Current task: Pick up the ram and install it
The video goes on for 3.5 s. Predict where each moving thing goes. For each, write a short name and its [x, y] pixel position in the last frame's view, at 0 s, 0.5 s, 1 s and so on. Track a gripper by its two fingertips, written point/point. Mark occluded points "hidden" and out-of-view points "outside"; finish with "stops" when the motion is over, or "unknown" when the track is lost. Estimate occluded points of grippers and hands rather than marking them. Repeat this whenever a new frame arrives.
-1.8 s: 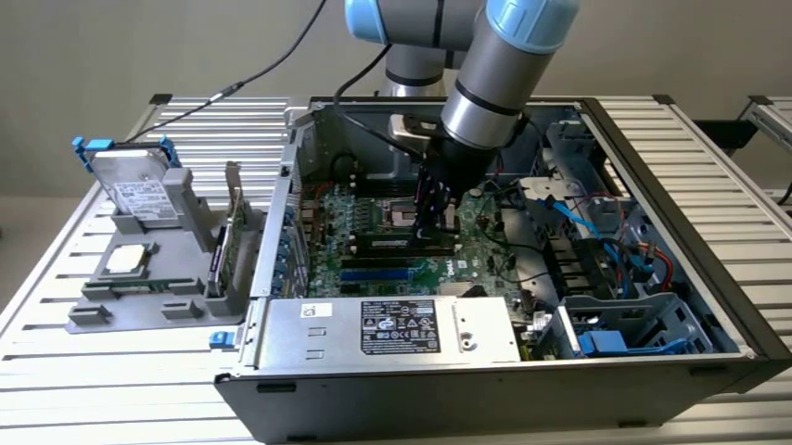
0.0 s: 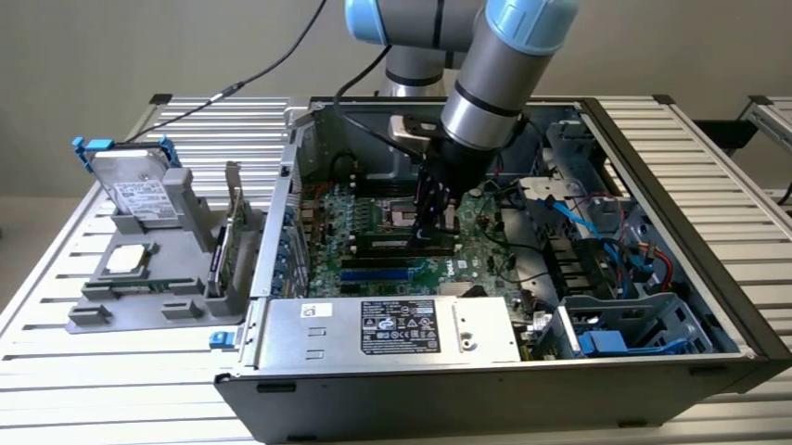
gripper: [415, 242]/[415, 244] [415, 243]/[415, 245] [415, 242]/[415, 246] [413, 231]/[417, 253] [413, 222]/[418, 247] [413, 216]/[417, 241] [414, 218]/[416, 234] [419, 222]/[419, 227]

